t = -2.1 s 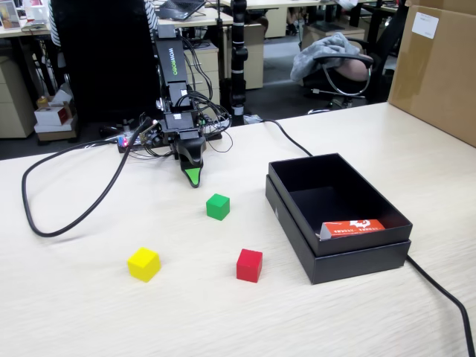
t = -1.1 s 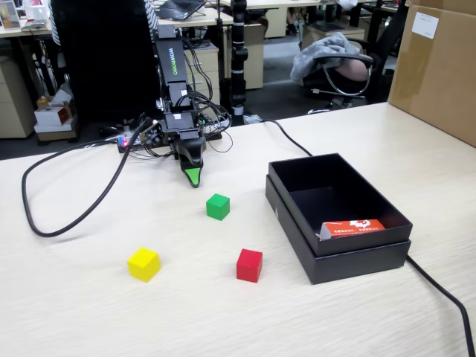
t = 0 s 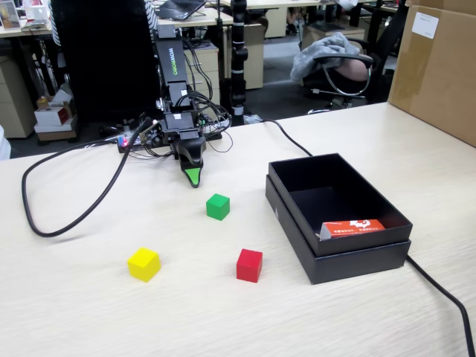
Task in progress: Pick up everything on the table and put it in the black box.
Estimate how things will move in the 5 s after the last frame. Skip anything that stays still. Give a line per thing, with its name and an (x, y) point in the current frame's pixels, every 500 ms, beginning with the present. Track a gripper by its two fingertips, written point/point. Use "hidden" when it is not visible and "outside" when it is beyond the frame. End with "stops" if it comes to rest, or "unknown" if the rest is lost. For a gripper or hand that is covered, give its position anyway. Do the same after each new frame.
green cube: (218, 207) (218, 207) (218, 207) (218, 207) (218, 207) (218, 207) (217, 204) (216, 199) (215, 195) (275, 162) (313, 155)
black robot gripper: (195, 187)/(196, 164) (195, 179)/(196, 170) (195, 169)/(196, 174) (207, 175)/(214, 189) (215, 189)/(230, 207) (212, 197)/(231, 215) (210, 199)/(229, 216) (209, 197)/(224, 211) (207, 196)/(220, 207) (267, 167)/(284, 172) (302, 158)/(323, 161)

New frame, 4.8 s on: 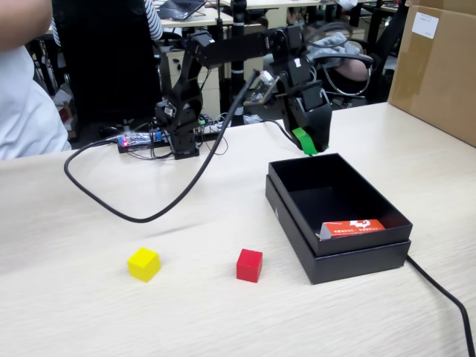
green cube: (312, 143) (316, 174) (319, 199) stops
black robot gripper: (303, 150)/(322, 152) (300, 170)/(324, 176) (281, 173)/(305, 177) (215, 136)/(221, 126) (179, 142)/(174, 134) (177, 145)/(171, 138) (166, 163)/(154, 159) (154, 193)/(132, 196) (154, 220)/(127, 230) (154, 246)/(123, 265) (156, 252)/(125, 273)

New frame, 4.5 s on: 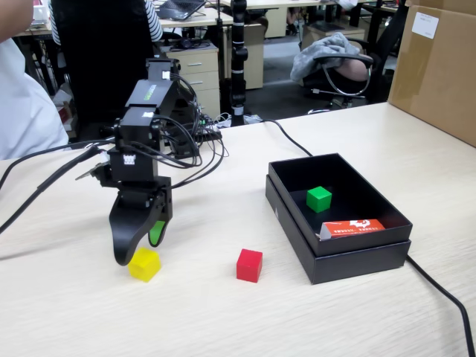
yellow cube: (144, 264) (144, 264) (144, 264) (145, 263) (148, 261) (151, 256) (173, 204) (202, 157) (265, 129) (297, 174) (307, 194)
black robot gripper: (154, 246)/(123, 265) (156, 252)/(125, 273) (158, 257)/(128, 279) (158, 257)/(133, 278) (158, 257)/(139, 276) (159, 257)/(145, 273) (176, 204)/(175, 218) (198, 160)/(210, 169) (259, 134)/(279, 137) (291, 175)/(311, 181) (301, 193)/(320, 203)

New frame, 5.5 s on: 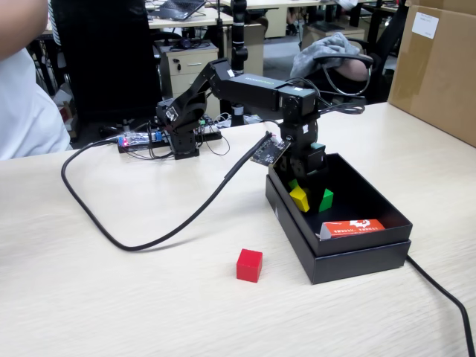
red cube: (249, 266) (249, 266) (249, 266) (249, 266) (249, 266) (249, 266) (249, 266) (249, 266) (250, 265) (251, 258) (251, 232)
black robot gripper: (297, 196)/(314, 209) (295, 187)/(325, 195) (272, 174)/(298, 179) (242, 169)/(260, 175) (235, 174)/(251, 178) (243, 194)/(255, 201) (245, 227)/(252, 246) (243, 246)/(245, 268) (247, 251)/(247, 274) (248, 251)/(249, 271) (247, 230)/(251, 245)

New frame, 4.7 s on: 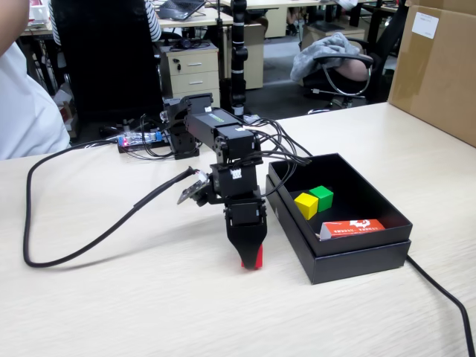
red cube: (251, 254) (251, 217) (250, 179) (250, 142) (295, 162) (319, 183) (319, 190) stops
black robot gripper: (248, 251)/(250, 268) (246, 216)/(252, 230) (243, 181)/(254, 191) (241, 147)/(256, 152) (286, 164)/(308, 166) (311, 184)/(333, 189) (306, 190)/(342, 190) (276, 162)/(307, 152) (225, 148)/(241, 125) (195, 151)/(200, 123) (193, 168)/(194, 140)

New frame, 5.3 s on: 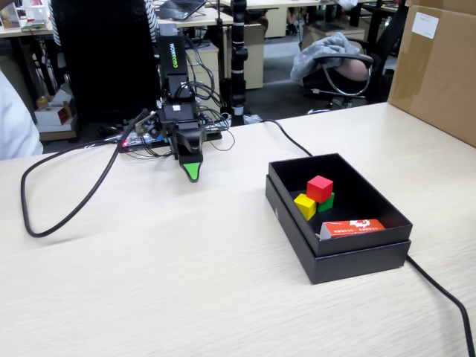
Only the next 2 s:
black robot gripper: (193, 181)/(194, 152) (193, 184)/(193, 157) (192, 187)/(192, 161) stops

